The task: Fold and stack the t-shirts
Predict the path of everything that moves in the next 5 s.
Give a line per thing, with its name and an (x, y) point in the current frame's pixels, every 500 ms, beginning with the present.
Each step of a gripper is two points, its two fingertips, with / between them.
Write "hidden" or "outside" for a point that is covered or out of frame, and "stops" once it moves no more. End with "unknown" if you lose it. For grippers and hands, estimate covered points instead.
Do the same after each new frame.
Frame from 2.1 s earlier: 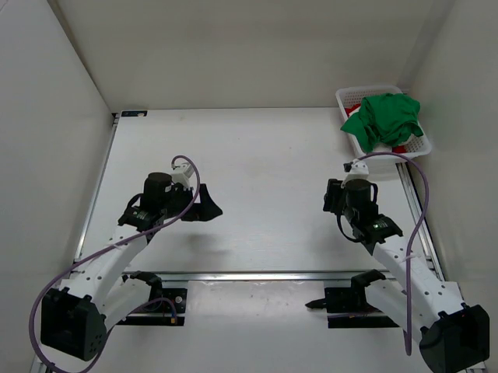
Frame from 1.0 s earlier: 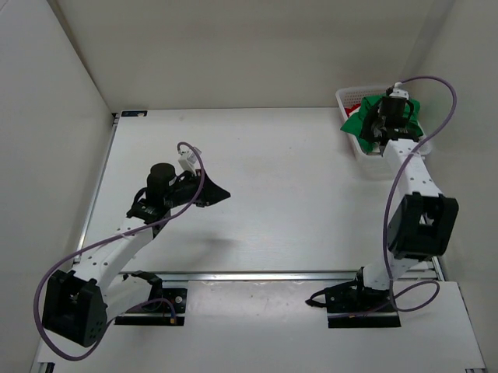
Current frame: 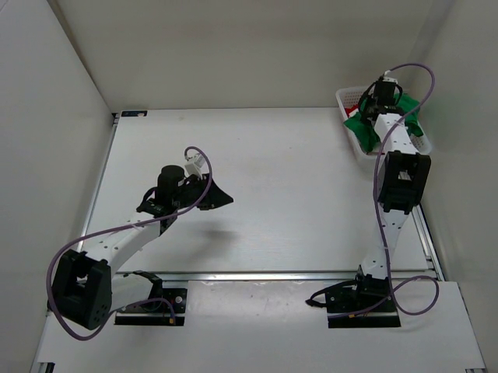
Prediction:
green t-shirt: (384, 120) (363, 93) (317, 132) (270, 185) (270, 184) (270, 184) (267, 179) (263, 173) (258, 166) stops
robot's left gripper: (229, 199)/(233, 199) (225, 192)/(229, 191) (196, 179)/(201, 177) (184, 185)/(190, 180) (202, 216)/(208, 212) (196, 215)/(202, 211) (198, 222)/(204, 218) (203, 221)/(209, 218) (204, 197)/(212, 192) (204, 166)/(214, 159) (223, 146)/(224, 146)
robot's right gripper: (369, 122)/(369, 122) (383, 44)/(383, 44) (321, 40)/(321, 40) (297, 132)/(303, 134) (259, 173)/(262, 172) (252, 232)/(262, 230) (240, 225)/(241, 225) (228, 120)/(229, 120) (235, 128)/(245, 127) (279, 185)/(290, 185) (264, 202)/(275, 204)

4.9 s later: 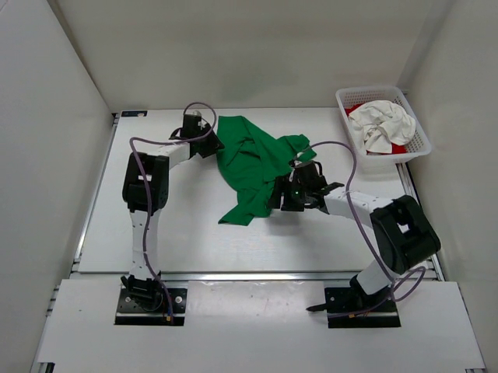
green t-shirt: (258, 165) (256, 166) (248, 166) (247, 166) (247, 166) (247, 166) (247, 168) (249, 170) (250, 166) (249, 152) (253, 152)
robot's left gripper: (215, 151)/(224, 146) (211, 157)/(211, 157) (179, 202)/(186, 192) (164, 203)/(172, 193) (170, 178)/(175, 171) (174, 174)/(174, 174) (172, 180)/(172, 180) (175, 187)/(175, 187) (178, 188)/(178, 188) (181, 155)/(181, 155) (130, 87)/(130, 87)
robot's right gripper: (268, 207)/(280, 209) (277, 195)/(277, 195) (311, 142)/(315, 144) (307, 174)/(309, 175) (296, 198)/(299, 199) (305, 193)/(310, 195) (303, 192)/(310, 196) (304, 193)/(310, 196) (303, 195)/(305, 196) (313, 177)/(313, 177) (365, 73)/(365, 73)

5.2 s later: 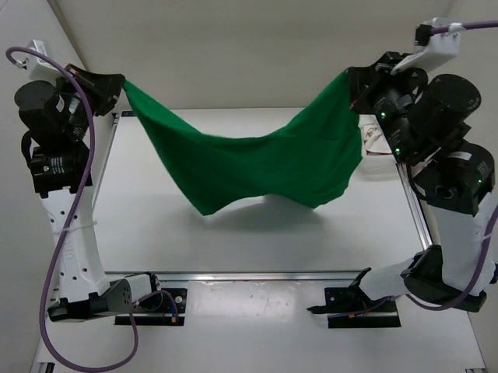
green t-shirt: (255, 155) (250, 159) (247, 135) (255, 88) (248, 142) (242, 189) (239, 184) (238, 178) stops
robot's left gripper: (120, 75)/(120, 75) (150, 120)/(150, 120) (137, 59)/(137, 59) (135, 90)/(135, 90) (150, 200)/(150, 200) (153, 208)/(153, 208) (154, 206)/(154, 206) (150, 207)/(150, 207) (145, 208)/(151, 197) (157, 232)/(163, 221) (163, 226)/(166, 220)
robot's right gripper: (350, 69)/(350, 69) (333, 63)/(333, 63) (348, 35)/(348, 35) (356, 82)/(356, 82) (332, 211)/(332, 211) (320, 237)/(320, 237) (311, 181)/(311, 181) (310, 159)/(310, 159) (305, 153)/(310, 154) (326, 184)/(330, 186) (324, 199)/(330, 203)

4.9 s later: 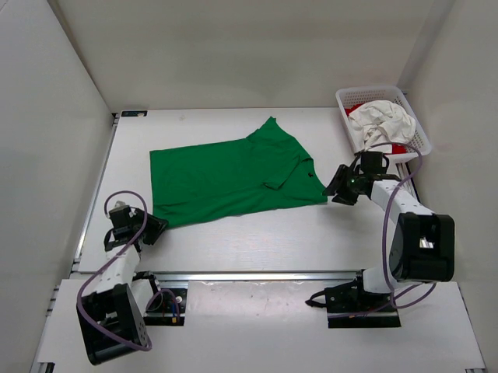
green t-shirt: (237, 176) (238, 176) (239, 176) (247, 182) (244, 186) (244, 184) (247, 171) (255, 160) (255, 157) (245, 123) (245, 130)
robot's left gripper: (161, 229)/(166, 220) (167, 221)/(167, 221) (166, 214)/(166, 214) (165, 198)/(166, 198) (152, 222)/(159, 207) (154, 219)/(156, 213) (150, 165)/(150, 165) (133, 115)/(133, 115) (154, 124)/(154, 124) (144, 71)/(144, 70) (163, 139)/(163, 139)
robot's right gripper: (324, 196)/(331, 200) (320, 201)/(327, 206) (323, 198)/(323, 198) (322, 228)/(323, 228) (321, 229)/(321, 230) (321, 228)/(321, 228) (329, 185)/(330, 185) (359, 103)/(359, 103) (337, 101)/(337, 101) (341, 58)/(341, 58) (322, 134)/(322, 134)

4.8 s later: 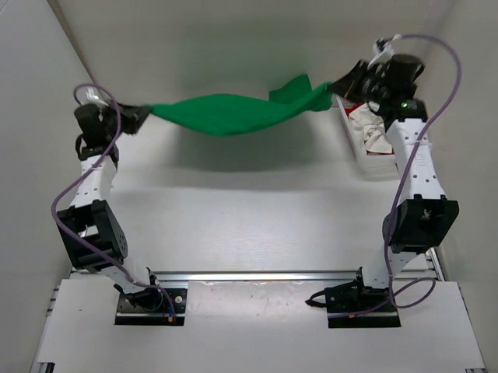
green t-shirt: (243, 110) (249, 156) (248, 182) (247, 188) (247, 188) (247, 198) stops
robot's left gripper: (150, 108)/(150, 107) (171, 186)/(172, 185) (158, 218)/(159, 217) (152, 205)/(159, 198) (191, 222)/(196, 219) (187, 233)/(193, 229) (176, 164)/(182, 158) (165, 151)/(173, 145) (171, 153)/(174, 151) stops
robot's right gripper: (329, 90)/(330, 90) (322, 203)/(322, 203) (327, 228)/(327, 229) (327, 216)/(327, 216) (287, 224)/(287, 224) (292, 236)/(293, 236) (283, 188)/(283, 188) (275, 194)/(275, 194) (274, 190)/(274, 190) (296, 147)/(301, 149) (302, 138)/(309, 140)

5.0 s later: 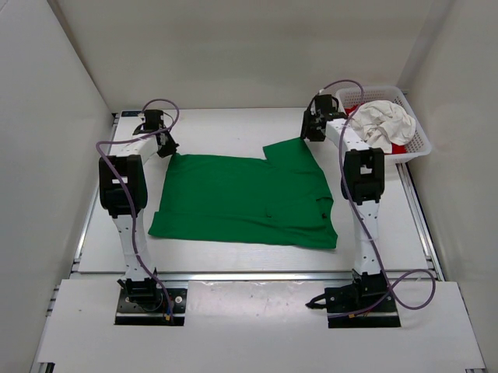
green t-shirt: (247, 199) (247, 199) (247, 199) (245, 203) (245, 211) stops
robot's left gripper: (173, 151)/(173, 151) (173, 151)/(174, 151) (173, 153)/(173, 153) (166, 158)/(166, 158) (159, 171)/(159, 171) (157, 195)/(160, 192) (178, 181)/(185, 176) (206, 212)/(213, 209) (207, 208)/(213, 205) stops
robot's right gripper: (303, 140)/(310, 141) (302, 141)/(303, 141) (305, 140)/(305, 140) (314, 171)/(314, 171) (323, 189)/(323, 189) (324, 230)/(324, 230) (308, 210)/(308, 210) (284, 197)/(290, 198) (284, 205)/(286, 205) (279, 214)/(279, 214) (276, 232)/(279, 232)

